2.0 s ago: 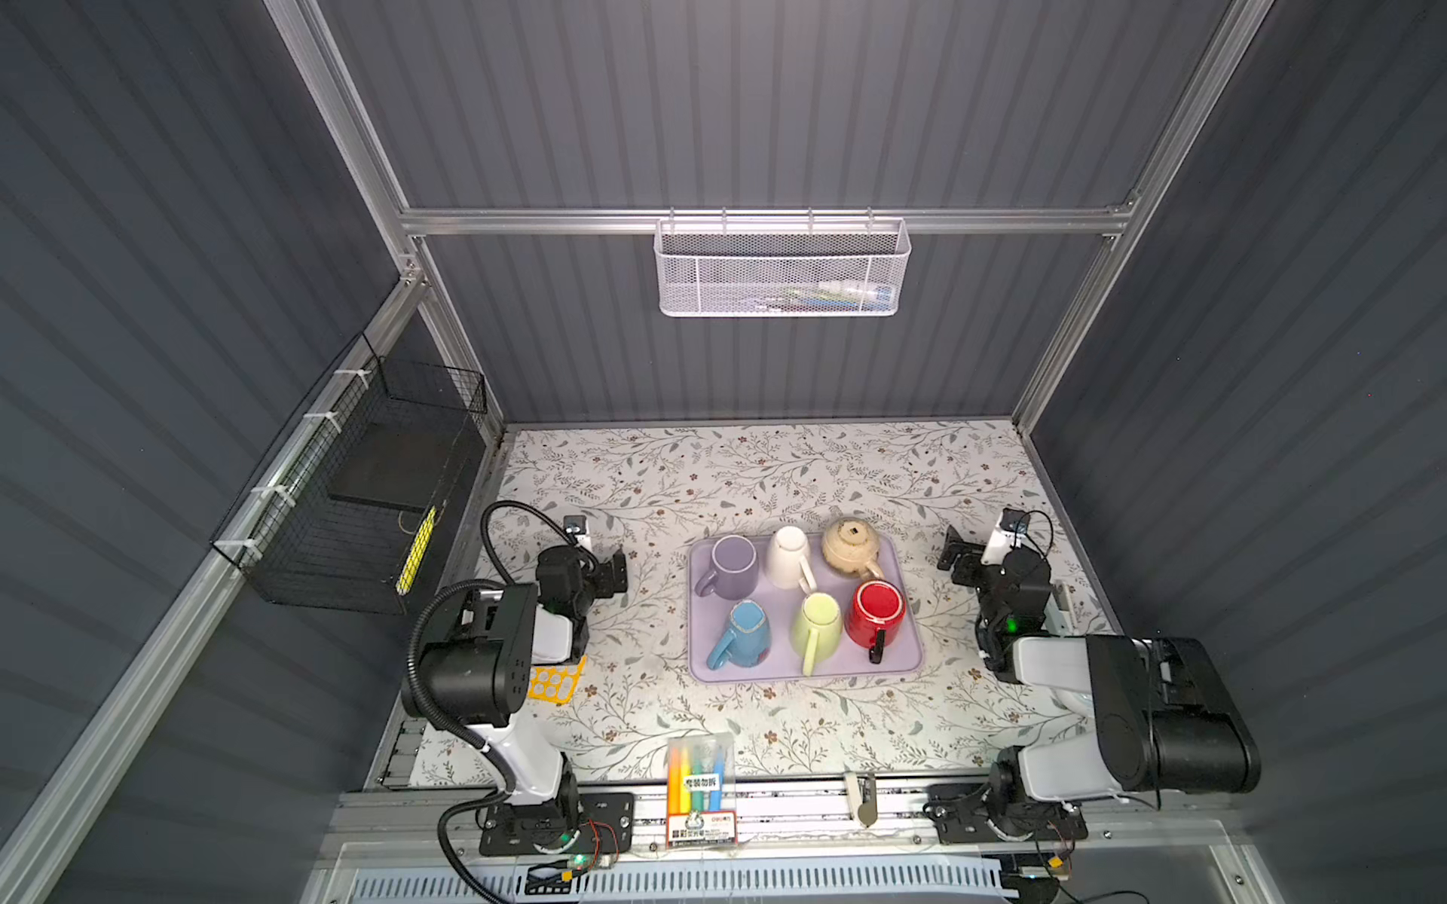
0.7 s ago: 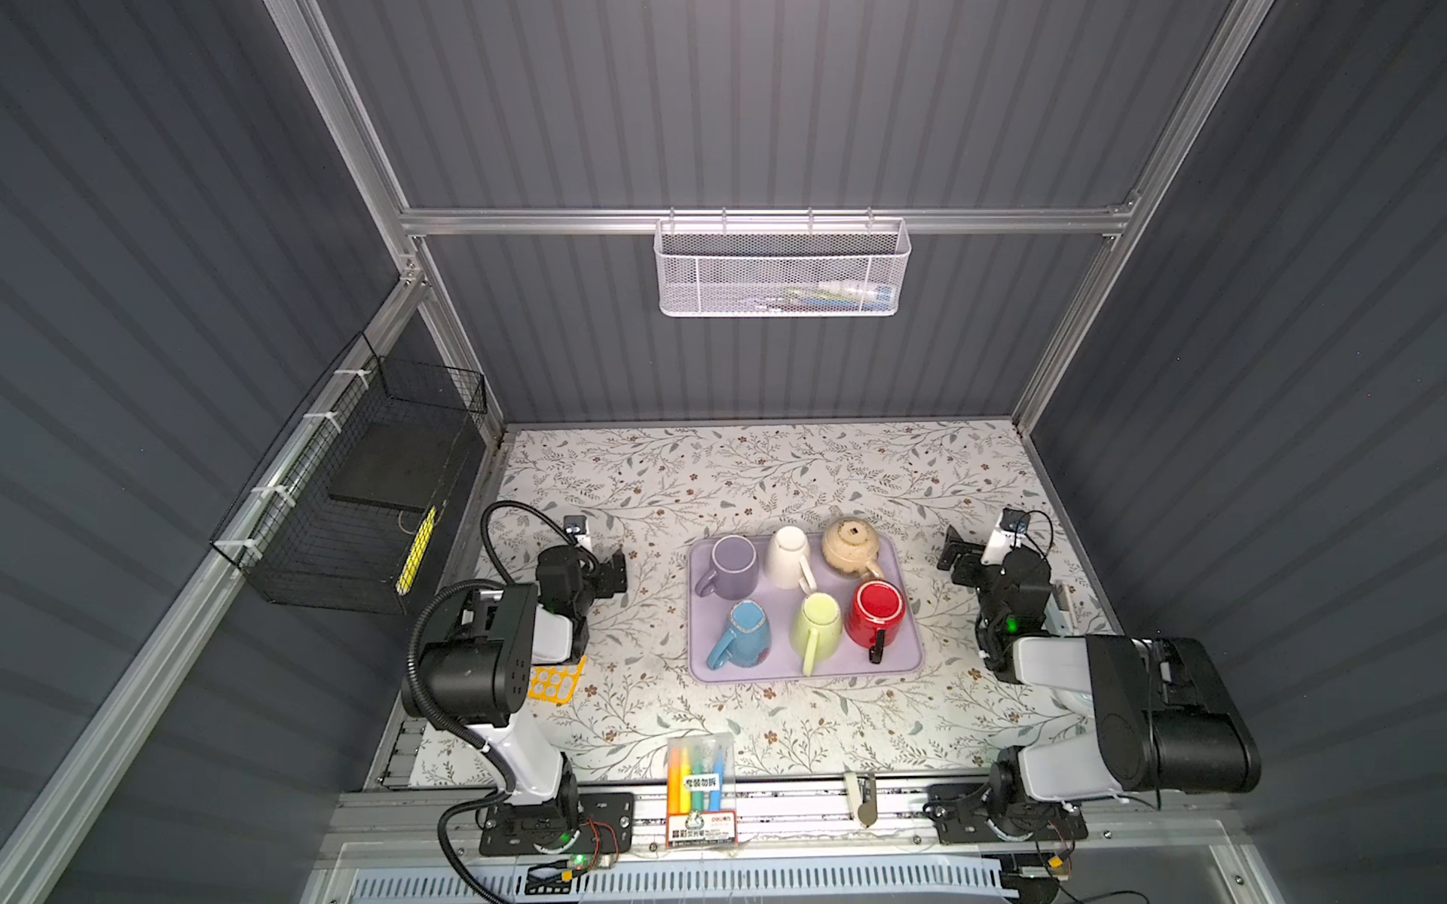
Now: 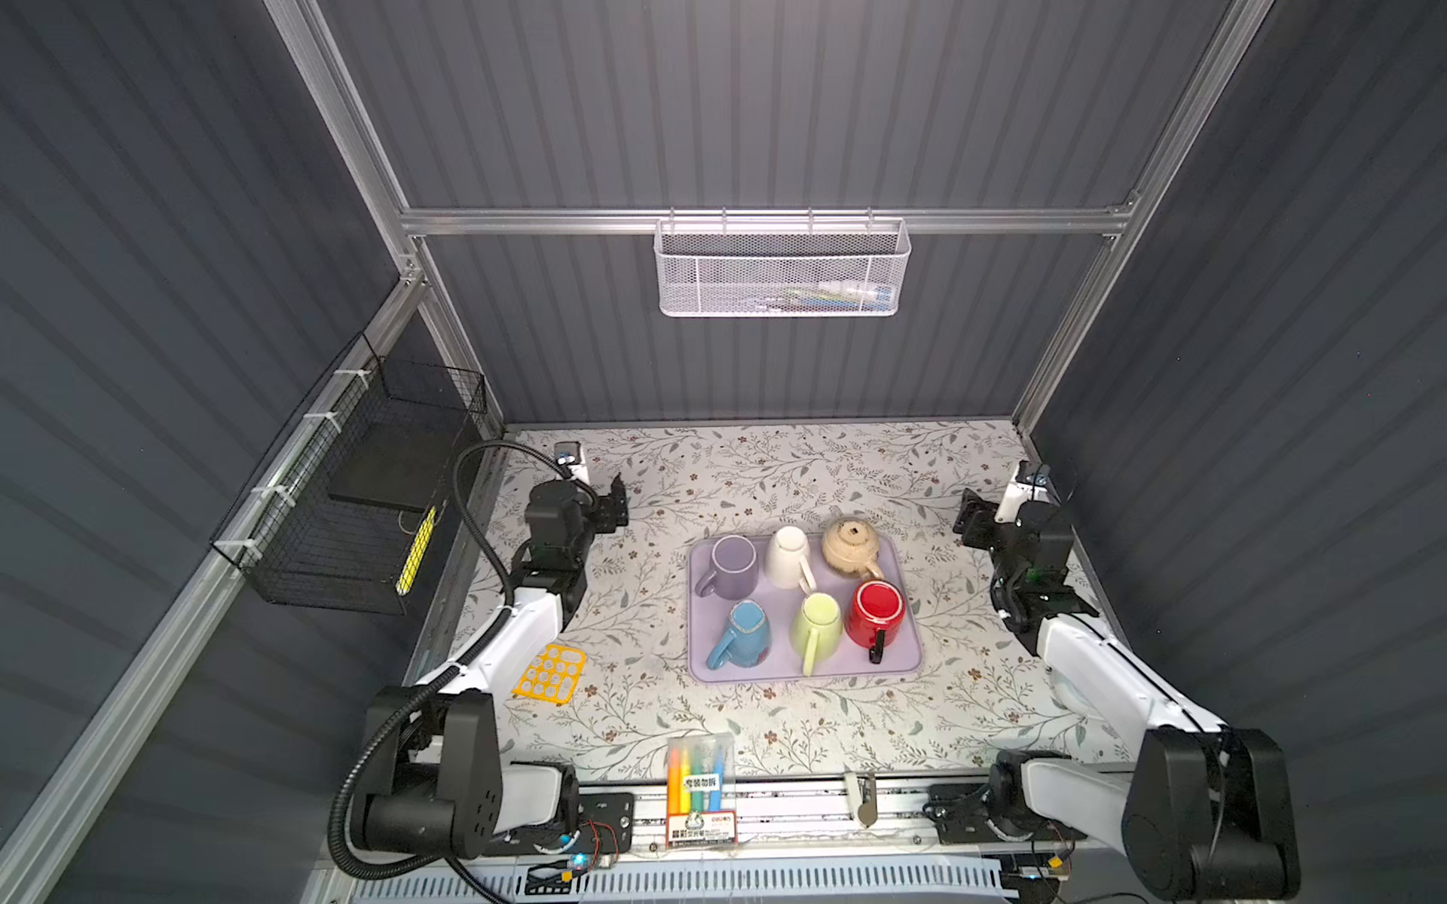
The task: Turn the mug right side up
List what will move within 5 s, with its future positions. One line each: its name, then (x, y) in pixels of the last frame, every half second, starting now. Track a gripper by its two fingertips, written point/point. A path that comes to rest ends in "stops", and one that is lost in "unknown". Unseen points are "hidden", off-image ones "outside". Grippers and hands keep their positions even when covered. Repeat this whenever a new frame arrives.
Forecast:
robot's left gripper: (563, 481)/(617, 480) (630, 491)/(681, 501) (671, 516)/(719, 536) (682, 522)/(727, 543) (680, 522)/(725, 543) (683, 527)/(726, 548) (687, 530)/(729, 551) stops
robot's right gripper: (968, 490)/(1013, 497) (921, 519)/(962, 523) (899, 587)/(935, 592) (869, 633)/(902, 635) (859, 635)/(890, 637) (856, 642)/(884, 643) (859, 650)/(878, 650) (867, 647)/(874, 647) (871, 645)/(878, 645) (884, 636)/(890, 636) (895, 625)/(901, 625)

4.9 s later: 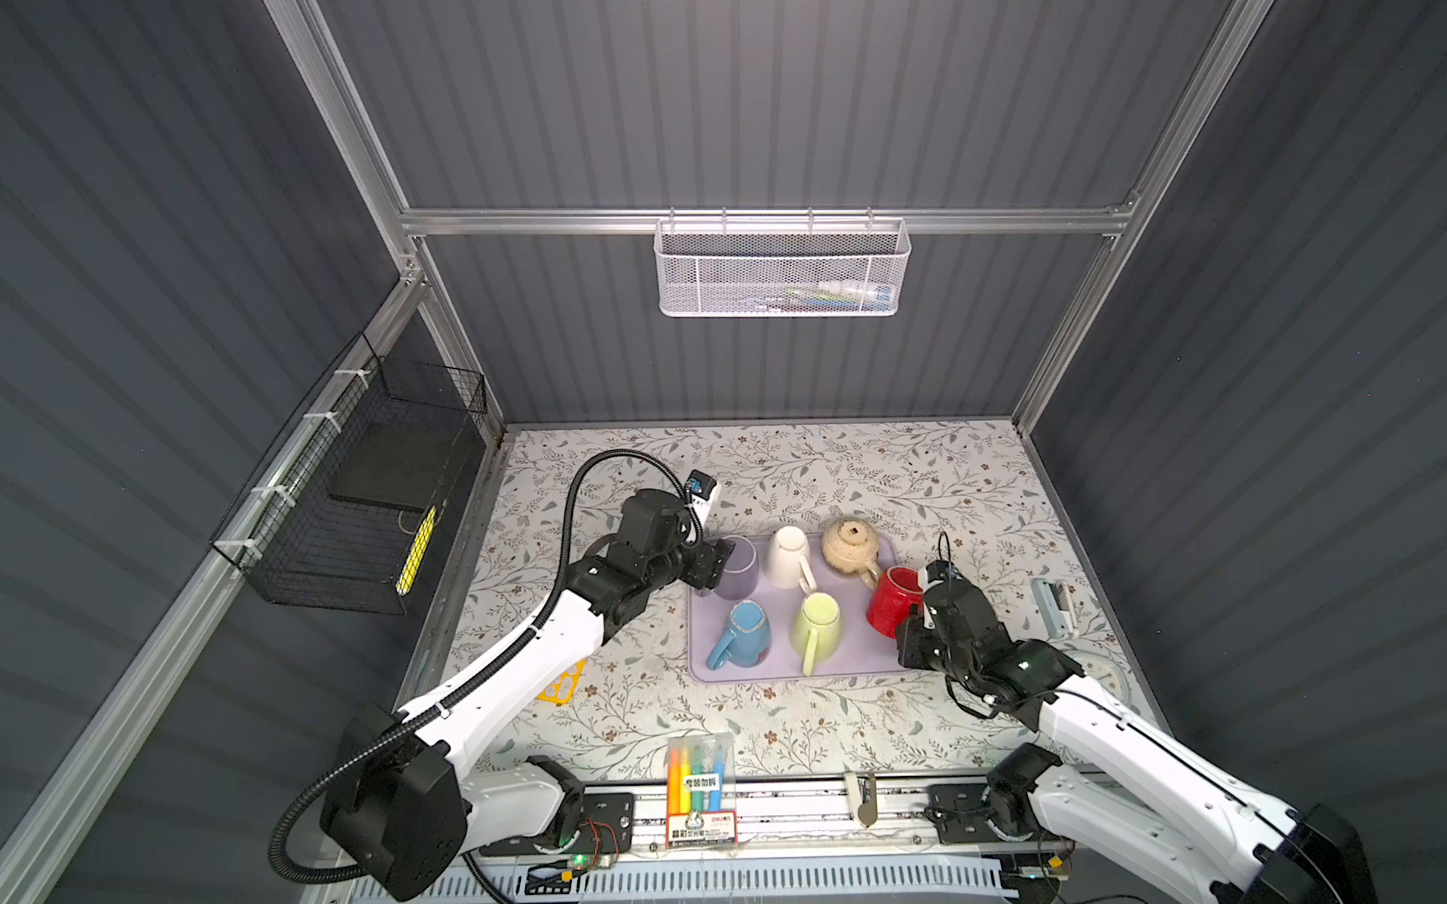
red mug: (893, 601) (900, 583) (901, 548) (893, 513) (872, 484) (863, 470) (881, 483) (897, 519) (893, 619) stops
robot's left gripper: (694, 526)/(734, 547) (697, 520)/(737, 541) (706, 509)/(746, 527) (722, 505)/(760, 521) (762, 503)/(795, 518) (796, 490)/(824, 506) (813, 480)/(836, 492) (814, 480)/(836, 491) (798, 487)/(825, 502) (787, 491)/(815, 508) (784, 500)/(812, 517)
robot's right gripper: (896, 626)/(902, 627) (898, 607)/(904, 608) (902, 574)/(907, 575) (896, 539)/(901, 539) (875, 513)/(879, 514) (863, 498)/(864, 498) (860, 499)/(861, 499) (859, 523)/(860, 523) (859, 630)/(861, 630) (859, 630)/(861, 629) (849, 635)/(851, 634)

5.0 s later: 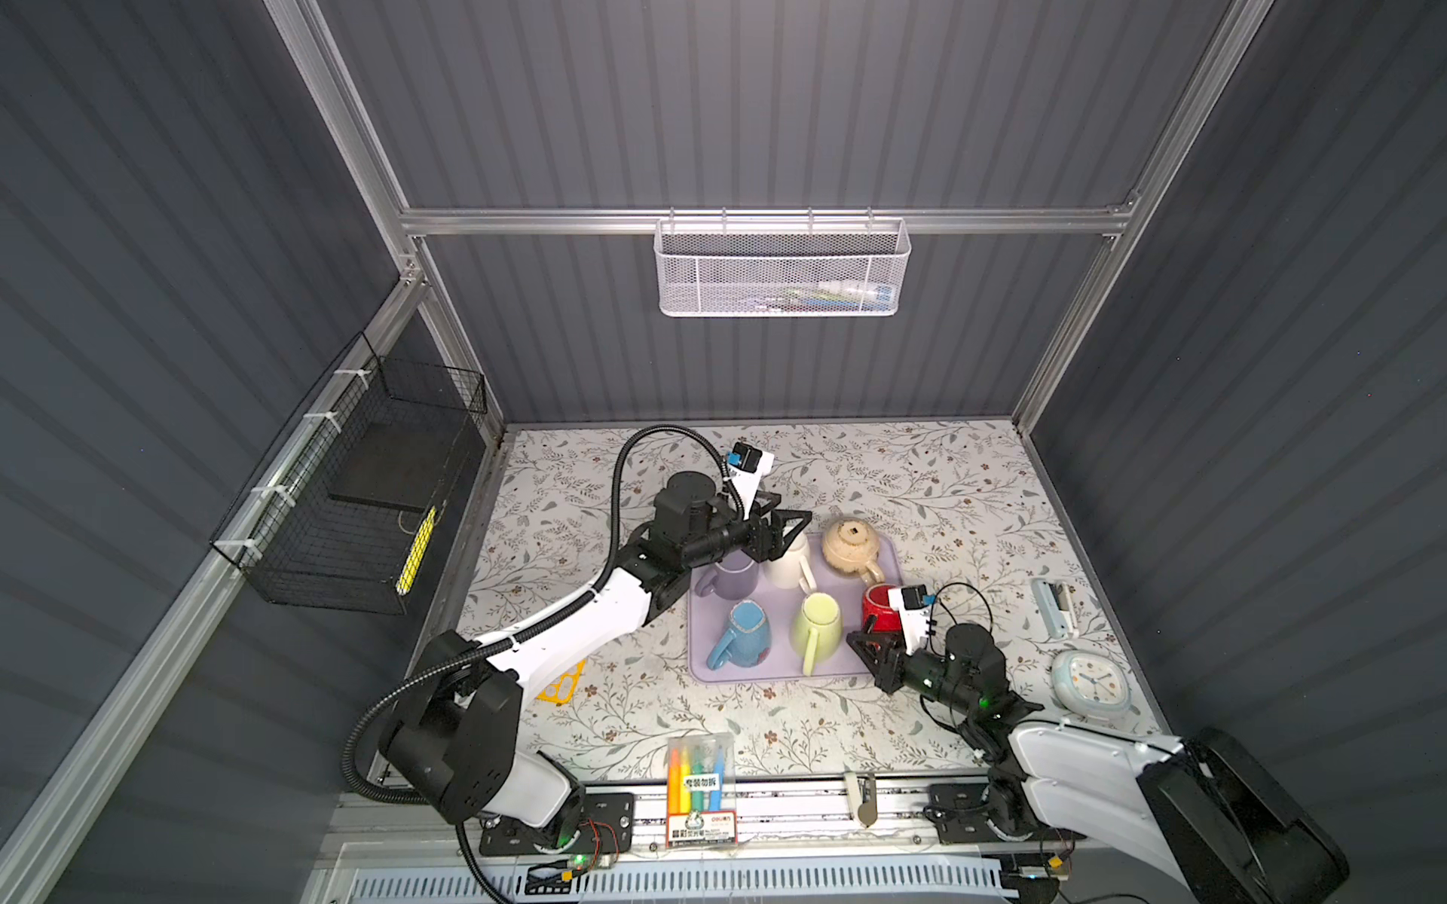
robot's left gripper: (784, 500)/(812, 517) (778, 503)/(807, 521) (777, 504)/(806, 522) (771, 506)/(801, 525) (756, 510)/(786, 529) (744, 511)/(773, 528) stops
robot's right gripper: (849, 635)/(851, 634) (843, 638)/(852, 634) (861, 623)/(873, 624) (853, 627)/(873, 634) (854, 634)/(877, 648) (847, 625)/(873, 643) (839, 622)/(866, 643) (863, 634)/(886, 648) (888, 651)/(914, 661) (882, 657)/(905, 660) (883, 653)/(897, 655)

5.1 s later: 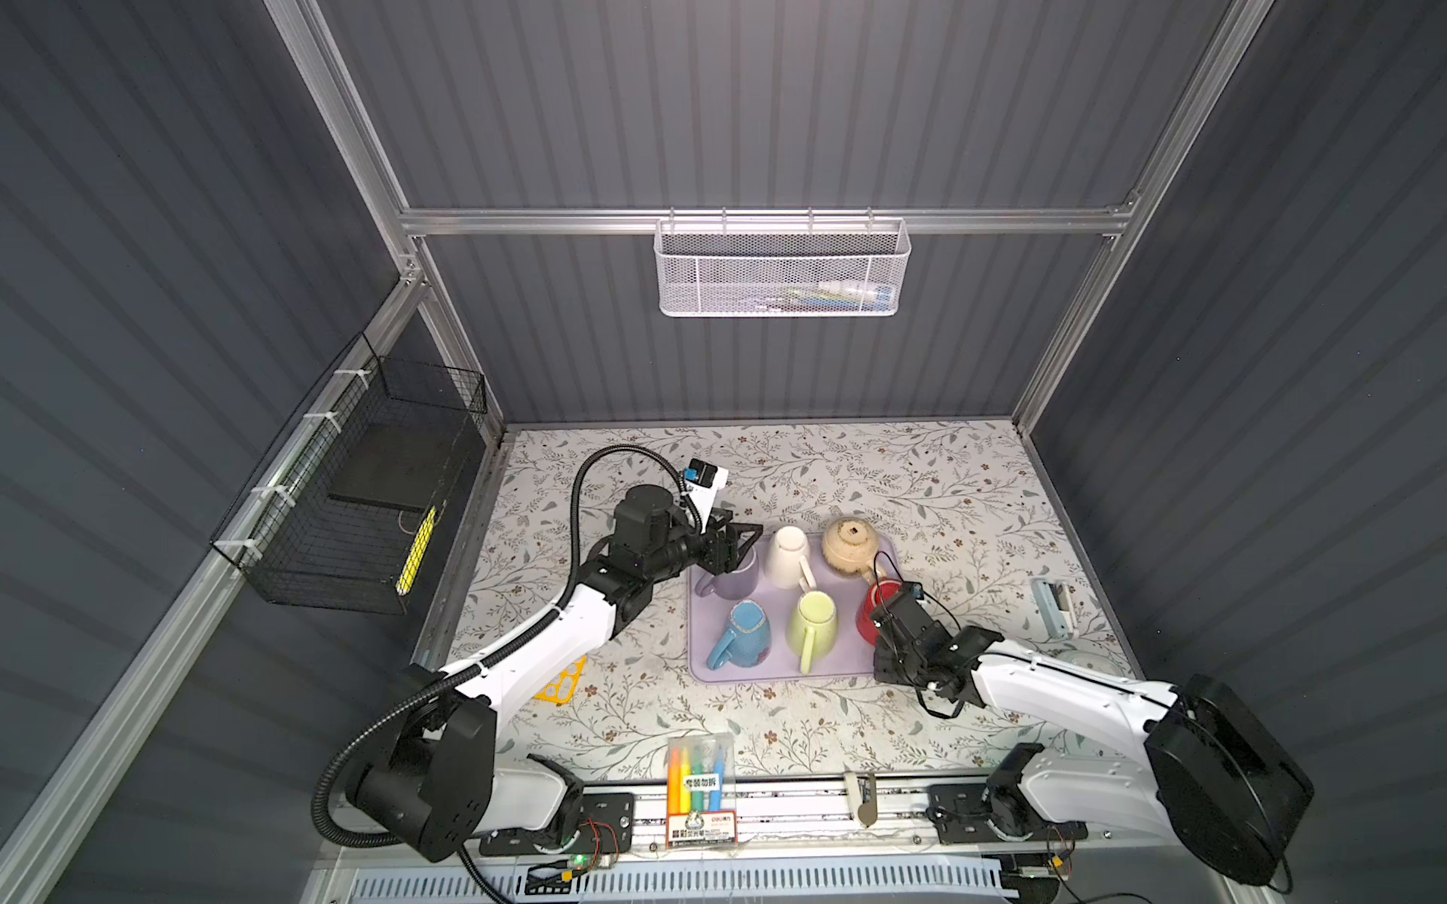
red mug: (884, 617) (884, 612) (881, 609) (879, 605) (879, 596) (883, 585) (888, 565) (884, 540) (877, 525) (870, 518) (866, 509)
robot's left gripper: (735, 516)/(762, 530) (735, 516)/(762, 530) (735, 514)/(763, 528) (737, 512)/(764, 526) (737, 511)/(764, 524) (741, 518)/(768, 532) (754, 538)/(782, 558) (778, 545)/(807, 571) (794, 537)/(824, 565) (806, 517)/(837, 546) (827, 507)/(851, 528)
robot's right gripper: (883, 653)/(894, 654) (884, 648)/(891, 649) (885, 643)/(891, 643) (888, 641)/(895, 641) (889, 629)/(895, 629) (893, 618)/(899, 618) (896, 601)/(902, 601) (894, 572)/(899, 572) (890, 560)/(895, 561) (883, 558)/(887, 558) (881, 547)/(884, 548)

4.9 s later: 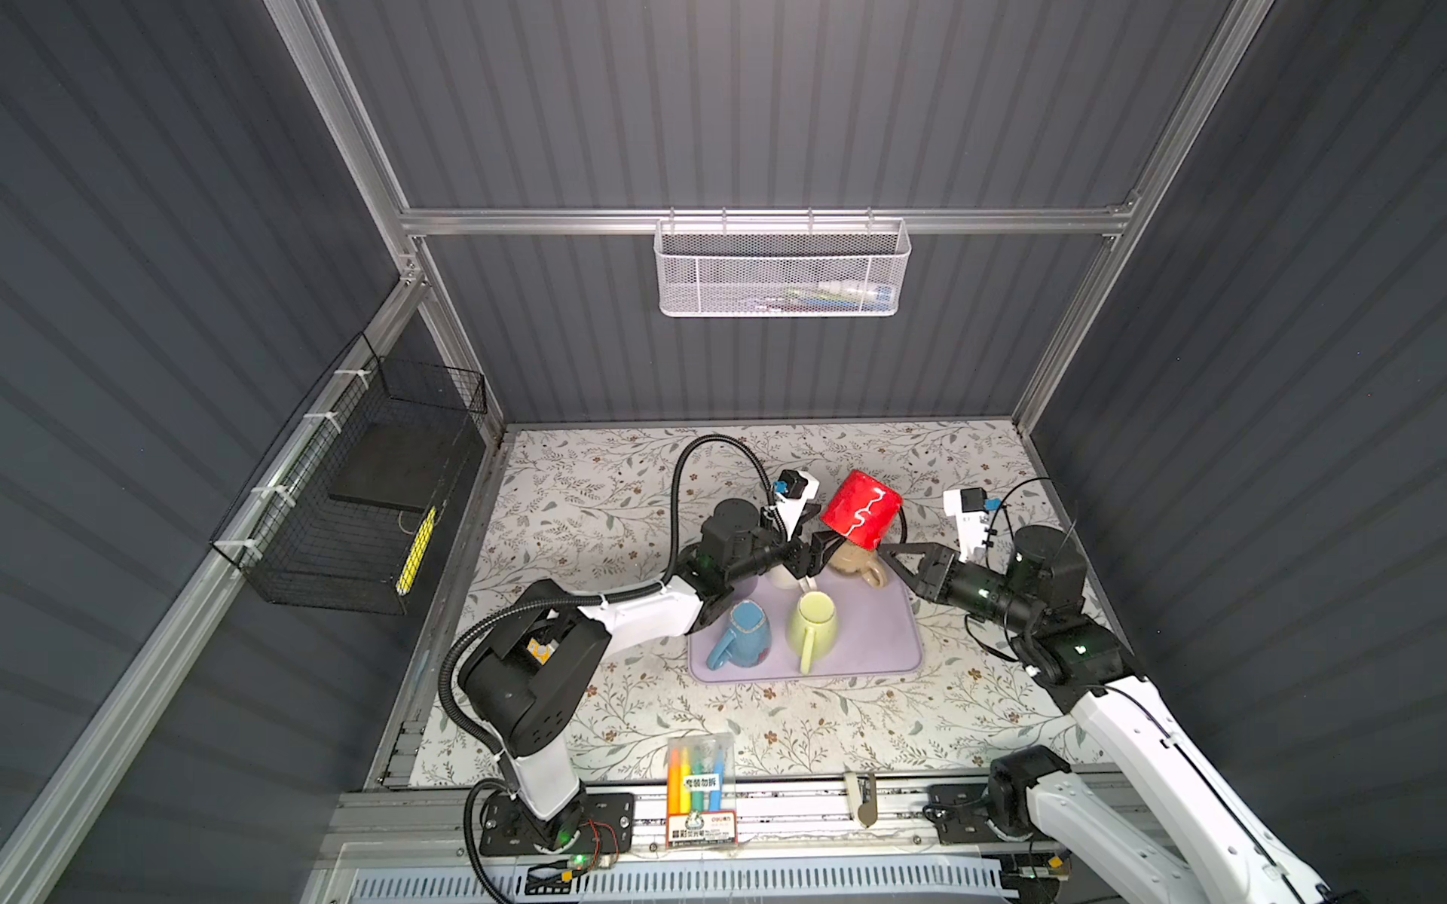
red mug: (866, 511) (866, 504) (864, 506) (864, 502) (866, 508) (860, 510) (833, 505) (779, 486) (725, 467) (683, 476) (643, 492)
robot's left gripper: (823, 510)/(850, 534) (839, 498)/(854, 513) (843, 501)/(850, 507) (841, 495)/(844, 497) (840, 500)/(842, 502) (832, 500)/(834, 502) (812, 497)/(814, 498) (783, 465)/(787, 466) (698, 448)/(702, 450) (627, 453)/(630, 455) (597, 466)/(600, 468)

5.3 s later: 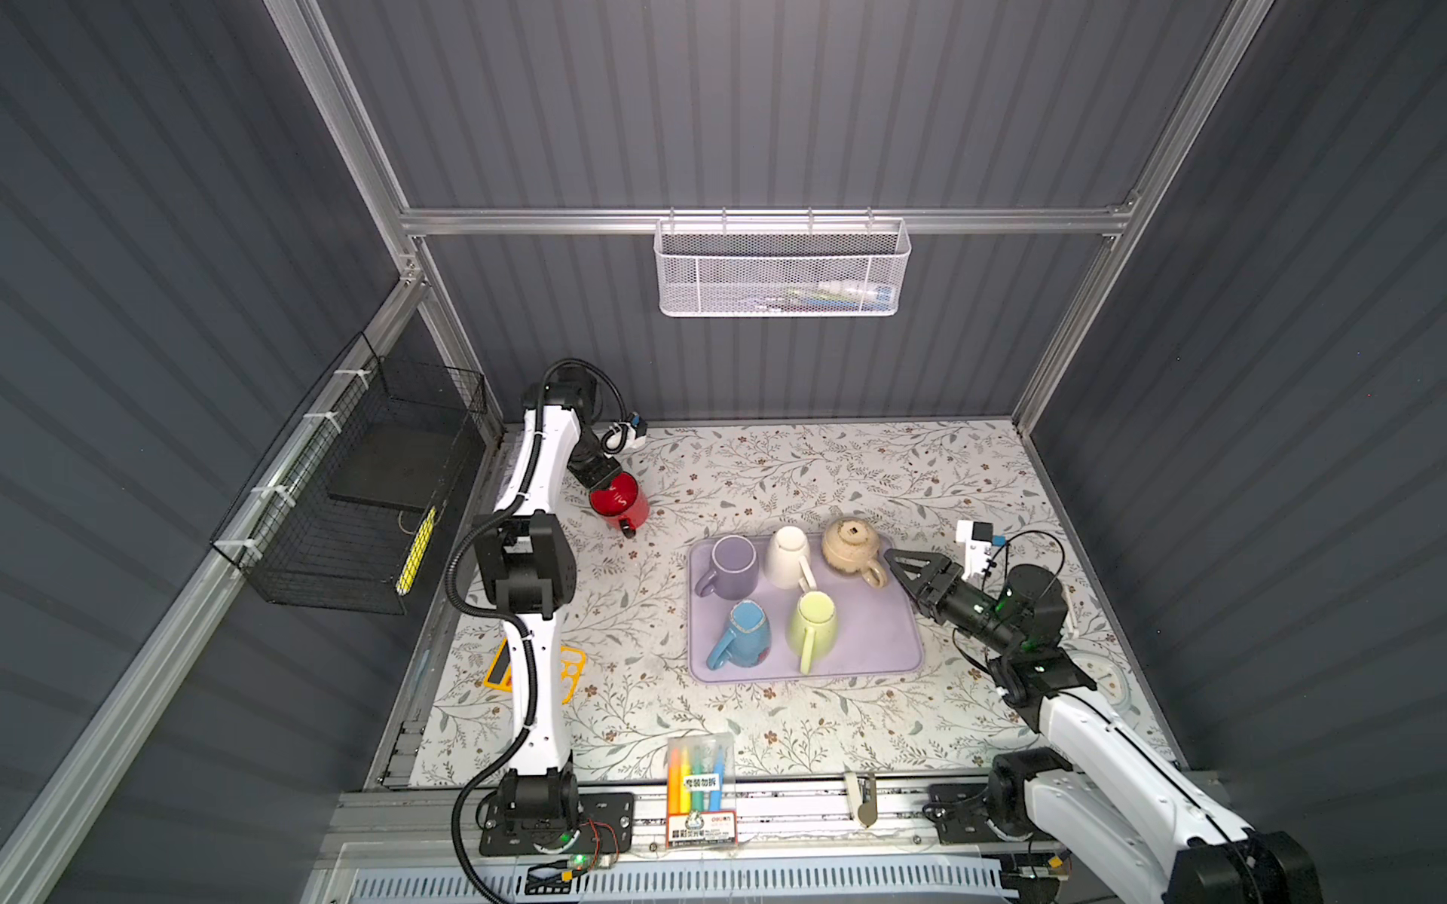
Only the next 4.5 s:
robot's left gripper: (603, 484)/(605, 486) (603, 497)/(605, 499) (598, 496)/(600, 499) (591, 490)/(597, 497) (592, 488)/(598, 495) (607, 477)/(610, 481) (606, 470)/(614, 480) (603, 411)/(619, 429) (623, 429)/(658, 450) (621, 478)/(672, 495)
robot's right gripper: (888, 554)/(893, 564) (886, 551)/(892, 563) (884, 553)/(890, 564) (884, 551)/(890, 563) (885, 551)/(891, 562) (886, 553)/(891, 563) (886, 555)/(892, 564) (890, 537)/(901, 545) (879, 544)/(898, 547) (862, 574)/(887, 573)

